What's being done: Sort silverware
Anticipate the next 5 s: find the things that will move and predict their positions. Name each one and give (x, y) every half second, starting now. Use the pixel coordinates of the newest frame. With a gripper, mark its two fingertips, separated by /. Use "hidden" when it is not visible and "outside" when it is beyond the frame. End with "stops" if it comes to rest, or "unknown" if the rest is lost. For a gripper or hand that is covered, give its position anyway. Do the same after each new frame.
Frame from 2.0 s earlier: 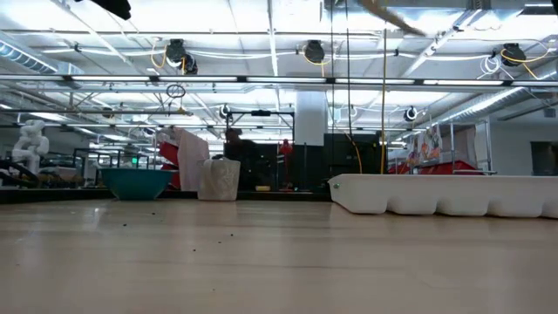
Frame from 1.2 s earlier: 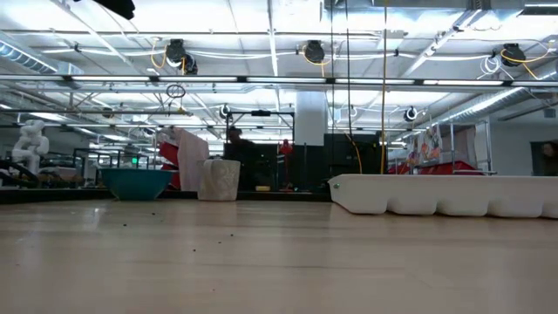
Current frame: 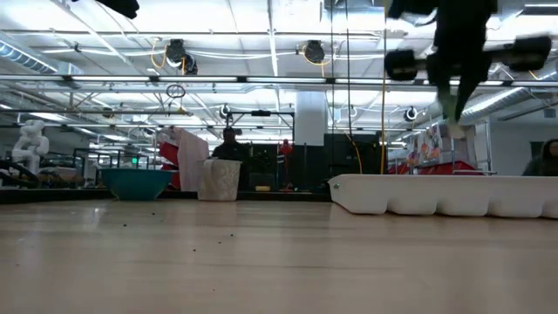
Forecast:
olive-handled utensil: (451, 112) (426, 174) hidden hidden hidden hidden hidden hidden hidden hidden hidden
robot's left gripper: (136, 19)/(138, 12) (138, 23)/(142, 16) (140, 26)/(145, 20) (140, 27)/(144, 21) (137, 29)/(141, 24) (113, 27)/(123, 16) outside outside outside outside outside
robot's right gripper: (449, 116)/(449, 116) (418, 169)/(417, 169) (399, 182)/(399, 182) (389, 198)/(389, 198) (394, 197)/(382, 196) (380, 141)/(362, 136) (380, 61)/(369, 58) (386, 56)/(376, 57) (386, 46)/(376, 48) (387, 44)/(377, 47) (396, 28)/(385, 33)

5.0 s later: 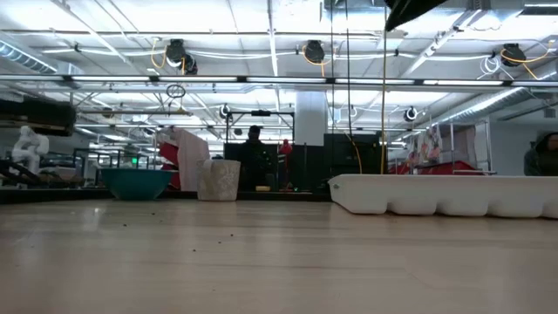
green-handled utensil: hidden (135, 139) (291, 118) (374, 119) (410, 149) (418, 161) (422, 168) hidden hidden hidden hidden
robot's left gripper: outside (138, 137)/(138, 137) (280, 119)/(280, 119) (364, 111)/(364, 111) (401, 140)/(401, 140) (416, 136)/(416, 136) (428, 170)/(428, 170) (429, 177)/(428, 177) (429, 170)/(423, 175) (431, 164)/(422, 173) (423, 44)/(424, 54)
robot's right gripper: (396, 28)/(385, 33) outside outside outside outside outside outside outside outside outside outside

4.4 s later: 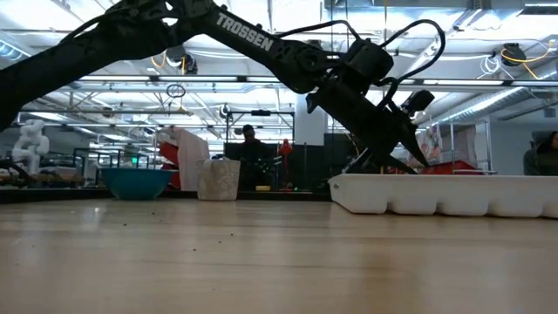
robot's left gripper: (433, 164)/(424, 173) (435, 89)/(431, 99) outside outside outside outside outside outside outside outside outside
robot's right gripper: outside outside (472, 16)/(468, 22) (500, 109)/(500, 109) outside outside (547, 181)/(547, 181) (504, 146)/(504, 146) outside outside (508, 145)/(508, 145)

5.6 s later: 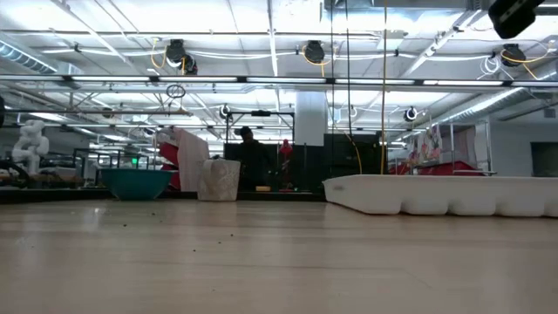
robot's left gripper: outside outside outside outside (164, 26)/(157, 14) (164, 58)/(159, 48) (166, 68)/(162, 58) stops
robot's right gripper: outside outside outside outside outside (524, 21)/(524, 21) (485, 43)/(485, 43) stops

